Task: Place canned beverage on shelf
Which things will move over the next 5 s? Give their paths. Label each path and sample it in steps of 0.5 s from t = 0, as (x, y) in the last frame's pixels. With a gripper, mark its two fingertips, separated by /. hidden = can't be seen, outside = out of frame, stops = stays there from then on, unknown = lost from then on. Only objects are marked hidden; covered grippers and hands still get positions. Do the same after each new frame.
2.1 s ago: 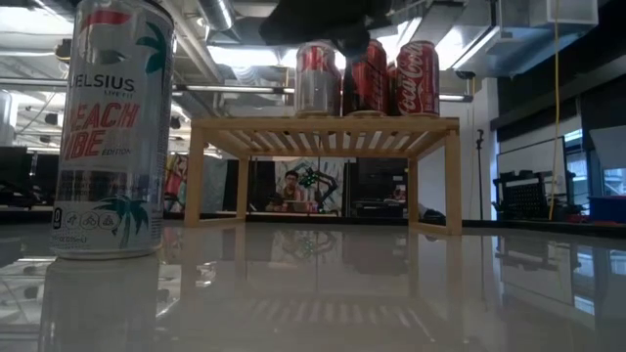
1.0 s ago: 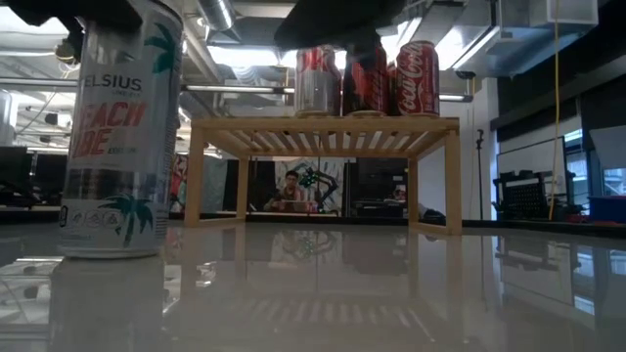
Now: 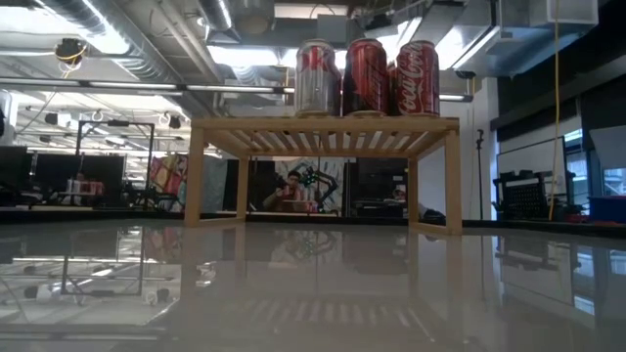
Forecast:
white Celsius Peach Vibe can: (254, 5) (260, 38) (270, 65) (282, 77) (281, 79) stops
robot's left gripper: outside (252, 1)/outside (277, 55)/(280, 39) (290, 62)/(291, 45) (290, 64)/(292, 48) (288, 68)/(290, 53) (288, 69)/(290, 49) (285, 52)/(289, 37) outside outside outside

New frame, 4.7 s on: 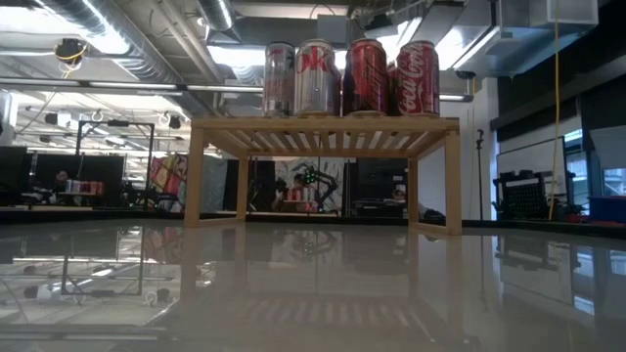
white Celsius Peach Vibe can: hidden hidden hidden hidden hidden hidden hidden hidden (483, 45) (386, 51) (392, 118)
robot's right gripper: outside outside outside outside outside outside outside outside outside outside/(408, 19) (406, 46)/(405, 76)

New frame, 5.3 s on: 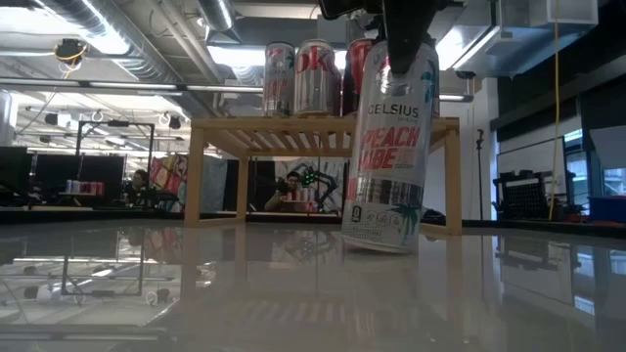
white Celsius Peach Vibe can: (391, 145) (379, 146) stops
robot's left gripper: outside outside outside outside outside outside (385, 32)/outside (380, 54)/outside (384, 71)/(435, 19) (391, 46)/outside (374, 76)/(424, 29)
robot's right gripper: (401, 78)/(400, 103) (378, 63)/(379, 106) outside/(389, 25) outside outside outside/(600, 10) outside/(603, 10) outside/(608, 9) outside/(611, 7) stops

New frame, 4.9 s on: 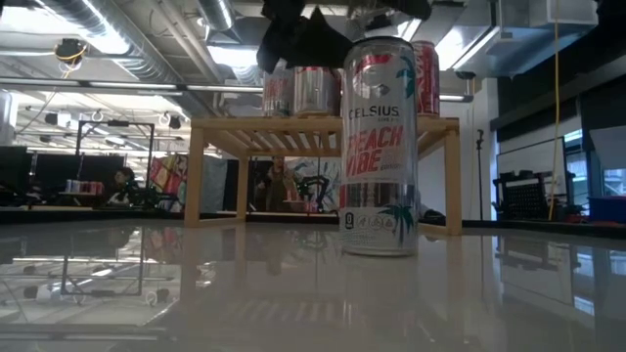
white Celsius Peach Vibe can: (379, 146) (378, 146) (378, 146) (379, 146) (381, 147) (356, 107) (312, 42) (270, 6) (235, 20) (246, 40) (255, 31)
robot's left gripper: (375, 72)/(424, 25) (381, 70)/(431, 19) (377, 23)/outside (366, 63)/(411, 13) (374, 108)/(424, 66) (379, 108)/(417, 75) outside outside outside (258, 28)/(273, 13) (260, 21)/(276, 3)
robot's right gripper: outside/(613, 8) outside/(612, 8) outside/(613, 8) outside/(612, 8) outside/(611, 7) outside/(611, 7) outside/(610, 8) outside/(582, 11) outside/(568, 24) stops

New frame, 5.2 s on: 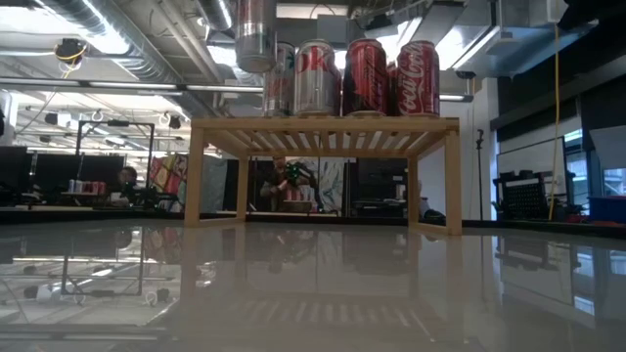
white Celsius Peach Vibe can: (256, 22) (258, 31) (266, 66) stops
robot's left gripper: outside (261, 10)/outside (268, 46)/(283, 32) (266, 56)/(284, 42) (267, 56)/(286, 39) (268, 45)/(290, 23) outside outside outside outside outside
robot's right gripper: outside/(566, 25) outside/(560, 20) outside/(561, 21) outside/(561, 21) outside/(557, 21) outside/(557, 22) outside/(566, 11) outside outside outside outside

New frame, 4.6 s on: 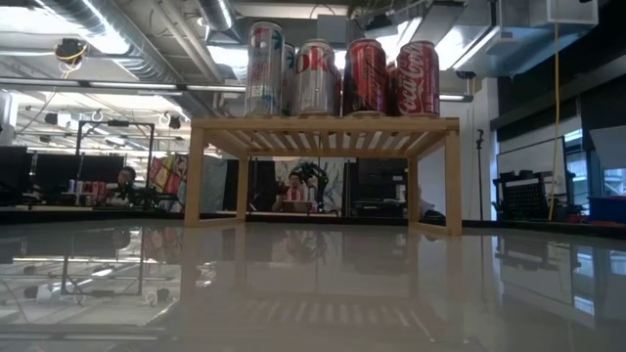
robot's left gripper: outside outside outside (179, 0)/outside (168, 6)/(166, 4) (171, 10)/(169, 8) (166, 24)/(165, 22) (153, 56)/(151, 54) (148, 68)/(147, 66) stops
robot's right gripper: outside outside outside outside outside (579, 9)/(577, 10) (517, 67)/(516, 68) (515, 78)/(514, 79) stops

